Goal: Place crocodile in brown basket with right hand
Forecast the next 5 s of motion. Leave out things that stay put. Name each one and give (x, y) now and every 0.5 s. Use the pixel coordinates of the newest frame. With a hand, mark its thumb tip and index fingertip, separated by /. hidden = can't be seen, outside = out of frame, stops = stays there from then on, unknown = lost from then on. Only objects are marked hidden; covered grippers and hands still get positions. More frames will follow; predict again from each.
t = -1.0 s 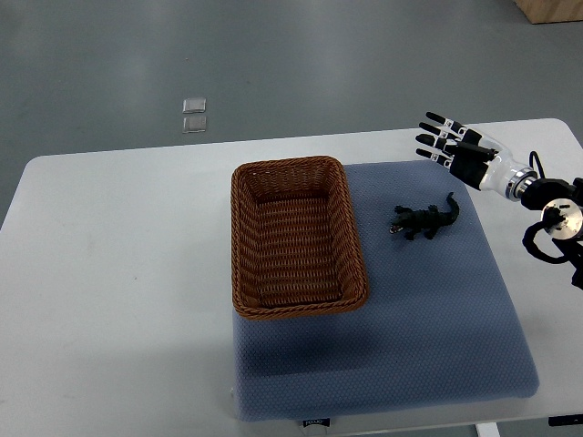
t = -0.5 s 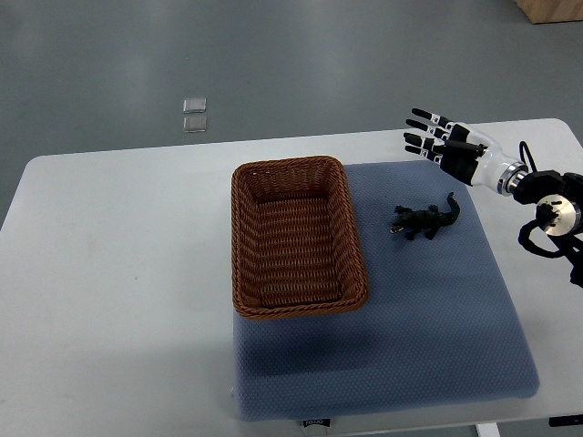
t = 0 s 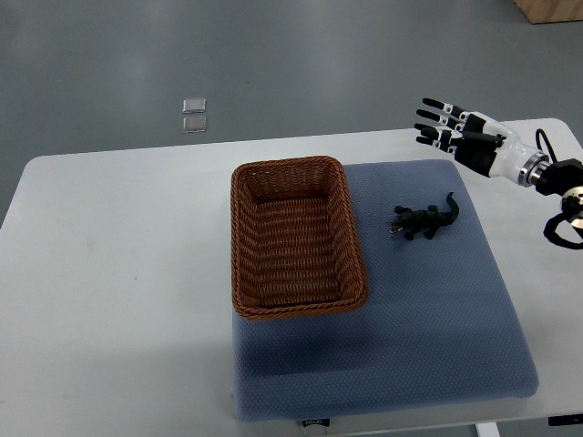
dark toy crocodile: (425, 218) (425, 218) (425, 218) (425, 218) (425, 218) (425, 218) (425, 218) (425, 218) (425, 214) (424, 190) (396, 165)
white and black robot hand: (439, 143)/(424, 101) (435, 163)/(411, 116) (431, 182)/(398, 130) (426, 202)/(385, 145) (442, 220)/(385, 182) (443, 230)/(382, 203) (440, 235)/(385, 213) (439, 234)/(388, 217) (439, 228)/(392, 214) (437, 205)/(392, 186) (409, 181)/(364, 157)

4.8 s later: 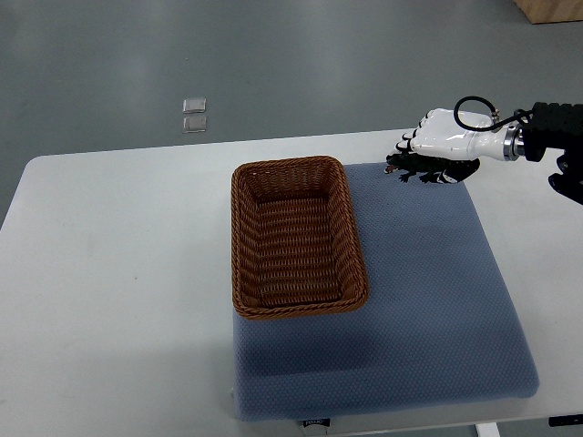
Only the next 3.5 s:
dark toy crocodile: (421, 163) (357, 169) (291, 210) (289, 235) (286, 247) stops
white and black robot hand: (435, 179)/(392, 154) (370, 184)/(322, 163) (310, 216)/(255, 204) (307, 242)/(252, 231) (319, 222)/(257, 181) (333, 170)/(306, 105) (393, 137)/(389, 94) (428, 135)/(411, 104)

